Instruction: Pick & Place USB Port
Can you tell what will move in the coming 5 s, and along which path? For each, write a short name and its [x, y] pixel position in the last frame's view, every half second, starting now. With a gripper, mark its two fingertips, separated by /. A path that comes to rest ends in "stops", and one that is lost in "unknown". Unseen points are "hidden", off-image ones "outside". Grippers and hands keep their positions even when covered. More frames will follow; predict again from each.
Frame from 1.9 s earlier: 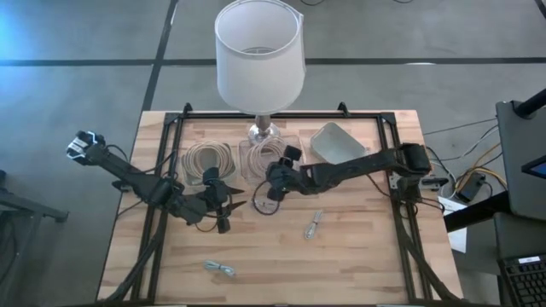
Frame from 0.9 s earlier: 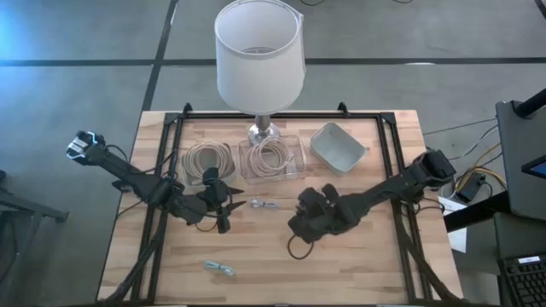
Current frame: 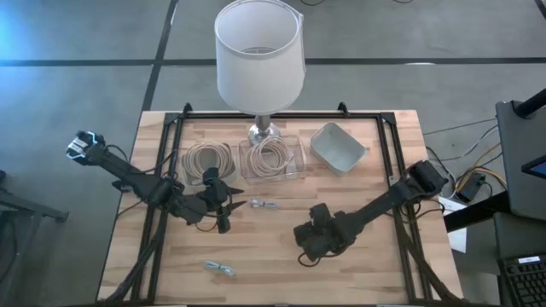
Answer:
bundled gray USB cable: hidden hidden hidden hidden [321, 180] [328, 156] [332, 142] hidden hidden hidden hidden
robot's right gripper: [308, 225]/[315, 222] [308, 227]/[315, 225] [311, 222]/[314, 221] [313, 211]/[313, 211] [323, 182]/[323, 182] [336, 155]/[336, 155] [342, 143]/[342, 143] [337, 143]/[337, 143] [339, 145]/[339, 145] [341, 148]/[341, 147] [336, 149]/[340, 148]

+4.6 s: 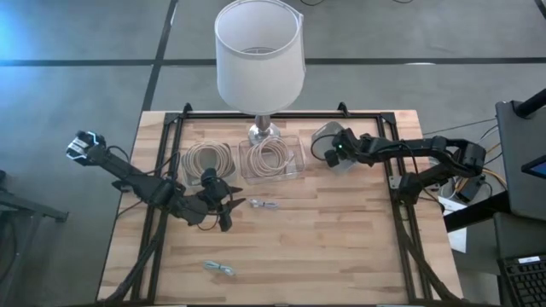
robot's right gripper: [339, 148]/[341, 148] [336, 149]/[340, 147] [323, 146]/[326, 143] [303, 158]/[306, 153] [296, 191]/[297, 184] [277, 207]/[277, 200] [269, 208]/[269, 201] [270, 206]/[271, 199] stops

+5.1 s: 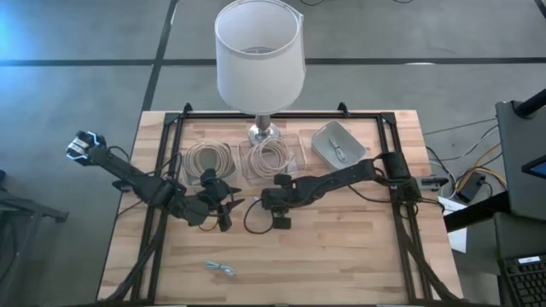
bundled lavender USB cable: [266, 201] [269, 200] [287, 188] [318, 161] [326, 146] stops
robot's left gripper: [241, 190]/[244, 199] [241, 190]/[244, 199] [241, 190]/[244, 199] [241, 190]/[244, 198] [241, 190]/[244, 198] [241, 191]/[245, 199] [241, 191]/[245, 199] [242, 194]/[245, 202] [241, 229]/[240, 238] [227, 260]/[225, 269] [227, 263]/[225, 272]
robot's right gripper: [273, 204]/[273, 203] [274, 206]/[274, 205] [290, 193]/[290, 192] [324, 157]/[325, 156] [329, 146]/[329, 146] [329, 151]/[330, 150] [327, 153]/[330, 151] [325, 151]/[330, 148] [323, 151]/[326, 148] stops

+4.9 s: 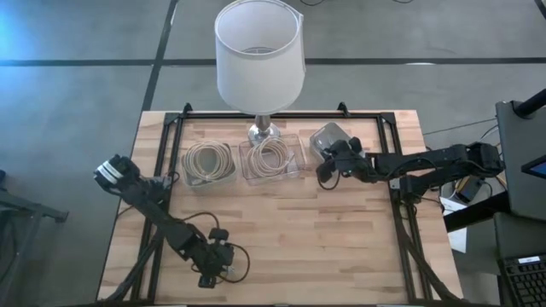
bundled light blue USB cable: [219, 268] hidden [264, 252] [284, 227] [298, 203] [304, 197] [310, 195] [312, 193] [311, 191] [313, 184] [326, 163]
robot's left gripper: [226, 263]/[225, 272] [228, 262]/[227, 267] [250, 253]/[250, 256] [289, 227]/[289, 230] [299, 197]/[299, 200] [305, 196]/[306, 198] [314, 190]/[314, 192] [314, 190]/[314, 192] [313, 190]/[313, 193] [308, 183]/[310, 193] [301, 186]/[303, 197]
robot's right gripper: [321, 153]/[325, 150] [306, 164]/[309, 159] [300, 190]/[301, 180] [301, 198]/[300, 188] [303, 208]/[301, 197] [302, 201]/[300, 191] [302, 200]/[300, 191] [302, 191]/[301, 191] [302, 192]/[302, 191] [305, 185]/[305, 184] [329, 158]/[330, 158]

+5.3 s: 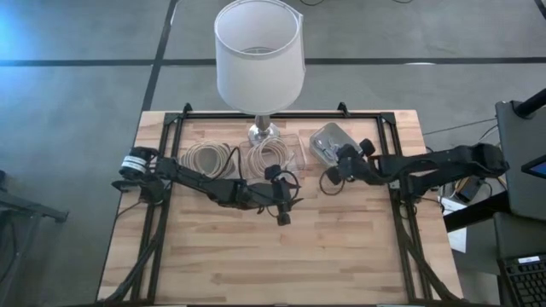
robot's left gripper: [300, 187]/[302, 198] [299, 187]/[302, 198] [299, 187]/[302, 198] [299, 187]/[302, 198] [298, 187]/[300, 198] [269, 178]/[273, 189] [231, 179]/[233, 187] [221, 176]/[223, 180] [218, 171]/[218, 172] [215, 171]/[215, 171] [216, 179]/[216, 180]
robot's right gripper: [337, 153]/[338, 153] [339, 156]/[340, 156] [339, 158]/[340, 157] [338, 157]/[342, 154] [332, 150]/[338, 146] [324, 163]/[327, 158] [319, 195]/[319, 191] [325, 206]/[324, 204] [336, 197]/[336, 194] [341, 194]/[341, 191] [342, 194]/[341, 191]

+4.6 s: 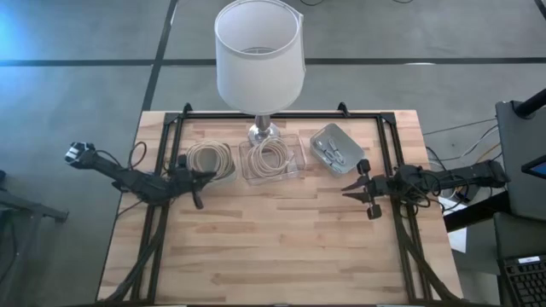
robot's left gripper: [215, 172]/[216, 173] [216, 181]/[216, 181] [217, 193]/[217, 193] stops

